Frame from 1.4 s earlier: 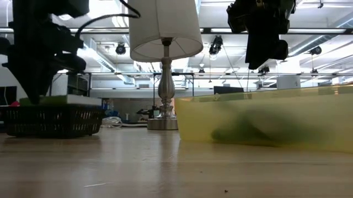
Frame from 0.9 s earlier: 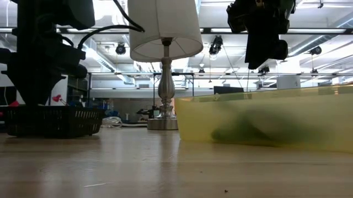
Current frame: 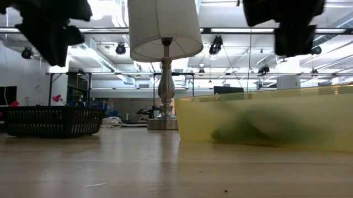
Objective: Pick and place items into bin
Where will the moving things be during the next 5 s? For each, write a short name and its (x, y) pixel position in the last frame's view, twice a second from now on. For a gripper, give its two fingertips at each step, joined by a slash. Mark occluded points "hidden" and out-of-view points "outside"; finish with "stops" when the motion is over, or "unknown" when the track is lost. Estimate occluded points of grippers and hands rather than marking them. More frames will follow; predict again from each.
robot's left gripper: (63, 67)/(57, 65) (65, 46)/(61, 42) (67, 48)/(63, 44) (67, 52)/(63, 49) (67, 53)/(63, 50) (67, 54)/(63, 51) (68, 53)/(64, 50) (68, 53)/(65, 50) (68, 53)/(65, 50) (71, 53)/(68, 50) (73, 50)/(70, 47)
robot's right gripper: (291, 49)/(290, 57) outside outside outside outside outside outside outside outside outside outside

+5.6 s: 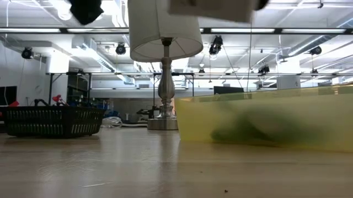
flat green and white box: (212, 4) hidden hidden hidden hidden (105, 24) (98, 50) (84, 52) (71, 54) (71, 48) (57, 74)
robot's left gripper: (105, 12)/(101, 4) outside outside outside outside (104, 5)/(103, 3) (97, 35)/(98, 33) (103, 16)/(103, 15) (72, 35)/(70, 35) (66, 29)/(64, 29) (53, 56)/(51, 57)
robot's right gripper: outside outside outside outside outside outside (219, 28)/(219, 28) (227, 49)/(227, 49) (204, 39)/(204, 39) (193, 35)/(193, 35) (192, 34)/(192, 35)

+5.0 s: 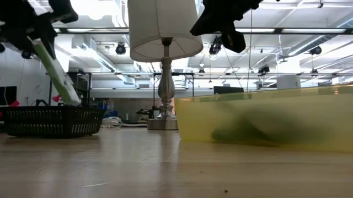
flat green and white box: (57, 74) (60, 81) (63, 88) (61, 95) hidden hidden hidden hidden hidden hidden hidden
black plastic basket: (53, 122) (57, 121) (60, 121) (64, 121) stops
robot's left gripper: (53, 56)/(51, 57) (59, 57)/(57, 58) (58, 69)/(56, 70) (64, 84)/(55, 90) (71, 79)/(50, 92) (78, 63)/(57, 72) (94, 13)/(87, 6) outside (101, 5)/(101, 5) (93, 16)/(93, 16) (76, 29)/(76, 29)
robot's right gripper: (192, 34)/(192, 35) (192, 35)/(192, 35) (192, 35)/(192, 35) (192, 34)/(192, 35) (192, 34)/(192, 34) (191, 35)/(191, 35) (187, 32)/(187, 32) (186, 31)/(186, 31) (183, 25)/(183, 25) (185, 24)/(185, 24) (169, 3)/(169, 3)

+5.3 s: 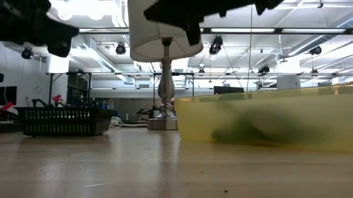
robot's left gripper: (76, 32)/(76, 32) (79, 34)/(79, 34) (82, 38)/(82, 38) (82, 38)/(82, 38) (79, 43)/(79, 43) (83, 53)/(83, 53) stops
robot's right gripper: (145, 13)/(145, 13) (205, 39)/(205, 40) (263, 37)/(263, 38) (282, 49)/(282, 49) (282, 46)/(282, 46) (281, 50)/(281, 50) stops

